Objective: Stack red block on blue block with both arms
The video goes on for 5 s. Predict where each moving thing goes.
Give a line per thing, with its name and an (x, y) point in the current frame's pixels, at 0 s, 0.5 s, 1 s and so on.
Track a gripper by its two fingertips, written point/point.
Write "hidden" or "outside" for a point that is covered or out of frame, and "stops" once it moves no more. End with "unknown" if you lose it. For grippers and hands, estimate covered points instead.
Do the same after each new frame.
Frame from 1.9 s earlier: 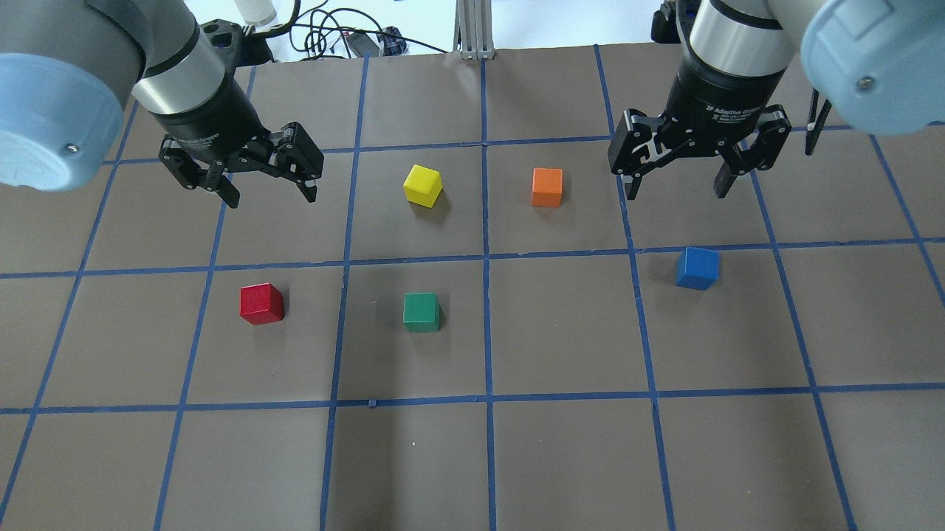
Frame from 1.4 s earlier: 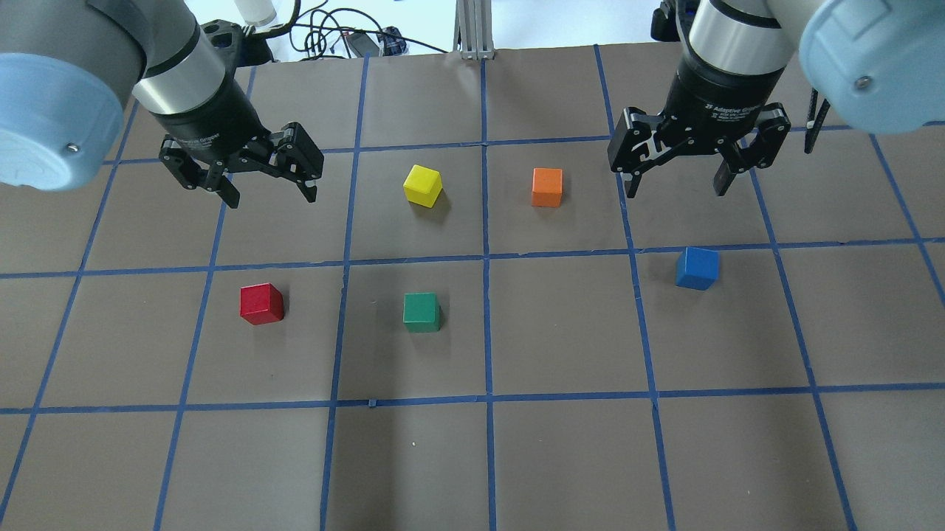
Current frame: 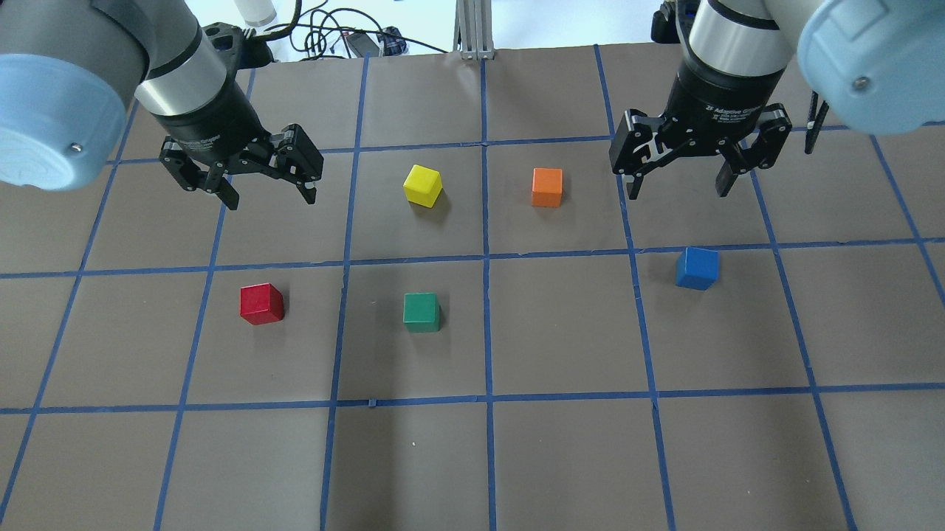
red block: (261, 304) (261, 304) (261, 304) (261, 304) (261, 304) (261, 304) (261, 304) (261, 304) (261, 304) (260, 304) (240, 287)
robot's left gripper: (240, 204)/(310, 198) (224, 205)/(297, 202) (221, 209)/(294, 206) (221, 223)/(293, 220) (200, 245)/(268, 238) (198, 274)/(260, 264) (203, 284)/(262, 278) (215, 291)/(271, 287) (224, 301)/(278, 296) (232, 308)/(281, 304) (224, 298)/(256, 297)

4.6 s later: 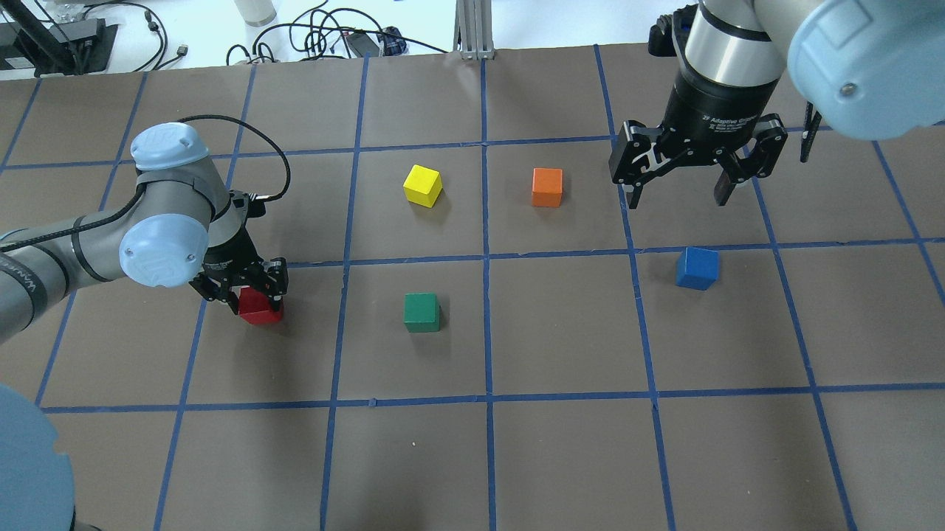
red block: (260, 304) (236, 284) (266, 237) (338, 218) (399, 225) (446, 238) (469, 255) (474, 260) (480, 265) stops
robot's left gripper: (235, 309)/(279, 305) (220, 292)/(253, 292) (244, 239)/(279, 241) (324, 223)/(358, 220) (386, 232)/(418, 230) (436, 245)/(467, 242) (458, 262)/(488, 260) (464, 269)/(497, 267) (442, 243)/(496, 238) (376, 196)/(433, 191) (299, 176)/(363, 174)
robot's right gripper: (635, 203)/(715, 200) (635, 203)/(715, 200) (636, 203)/(716, 200) (637, 205)/(718, 202) (639, 210)/(720, 207) (647, 218)/(729, 214) (648, 219)/(729, 214) (648, 215)/(730, 210) (648, 210)/(730, 205) (644, 210)/(727, 207) (637, 210)/(717, 209)

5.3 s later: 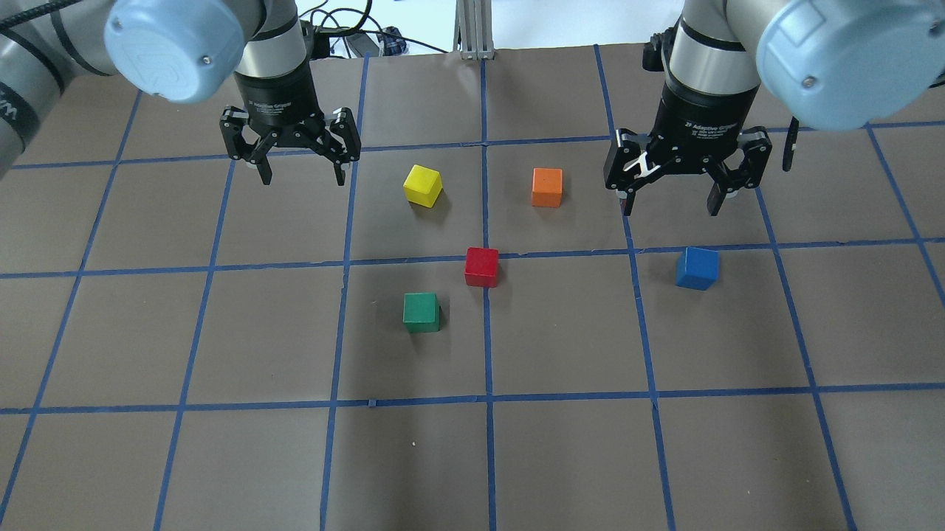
red block: (481, 267) (481, 267) (481, 267) (481, 267) (481, 267) (481, 267) (481, 267) (481, 267) (481, 266) (482, 260) (513, 237)
robot's left gripper: (272, 180)/(339, 181) (258, 195)/(327, 198) (267, 202)/(335, 201) (268, 210)/(336, 209) (266, 216)/(333, 216) (258, 216)/(326, 216) stops
robot's right gripper: (630, 210)/(708, 211) (594, 217)/(667, 217) (559, 220)/(628, 221) (523, 223)/(585, 229) (491, 227)/(548, 237) (463, 233)/(516, 246) (461, 241)/(512, 257) (460, 250)/(510, 267) (464, 257)/(506, 271) (470, 256)/(499, 265) (493, 234)/(526, 242)

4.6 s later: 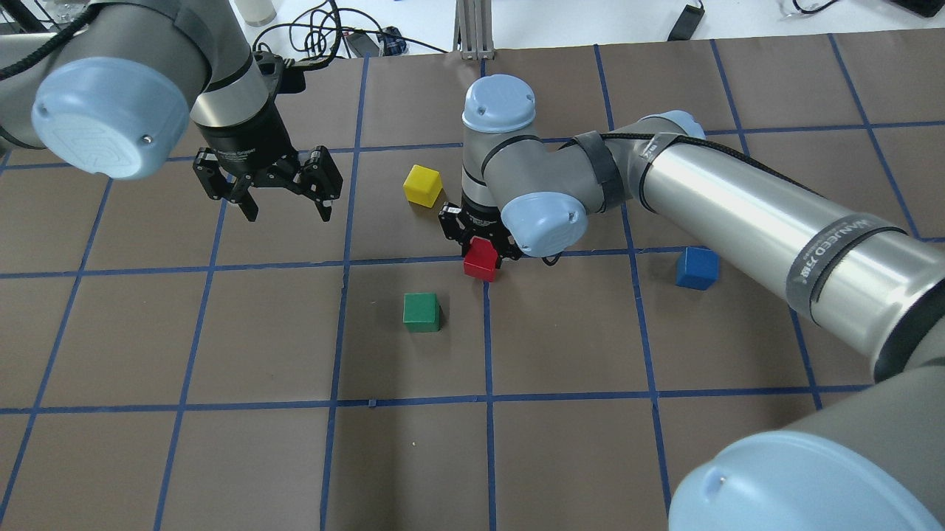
red block: (483, 258) (519, 233) (593, 215) (661, 205) (693, 216) (704, 230) (707, 238) (706, 242) stops
robot's right gripper: (471, 253)/(500, 263) (502, 229)/(535, 236) (576, 206)/(612, 212) (646, 198)/(684, 202) (677, 212)/(715, 215) (692, 220)/(729, 224) (691, 233)/(727, 238) (691, 236)/(726, 240) stops

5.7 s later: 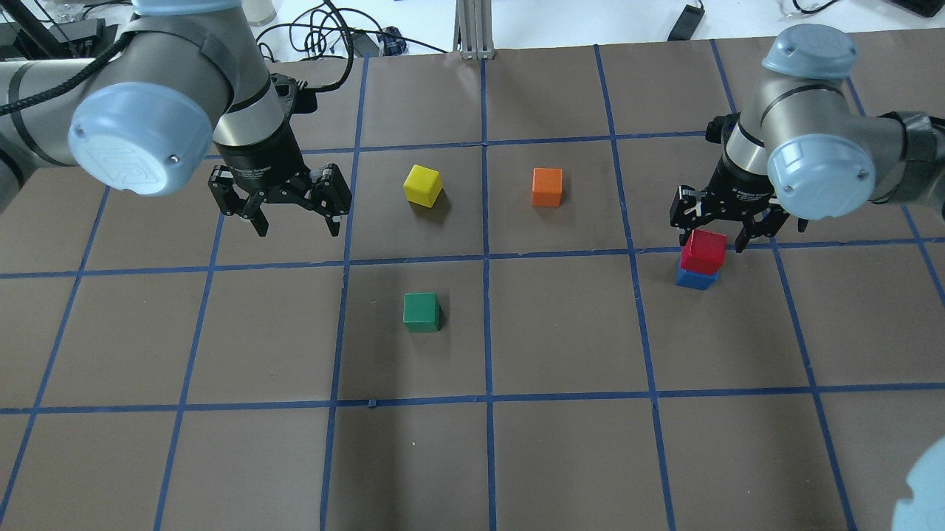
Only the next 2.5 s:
robot's left gripper: (268, 232)/(334, 231) (266, 229)/(332, 229) (266, 217)/(332, 216) (248, 231)/(320, 229) (234, 237)/(310, 234) (239, 220)/(314, 217)
robot's right gripper: (688, 241)/(733, 246) (697, 212)/(761, 218) (678, 179)/(751, 180) (635, 184)/(709, 183) (626, 196)/(703, 197) (628, 210)/(707, 212)

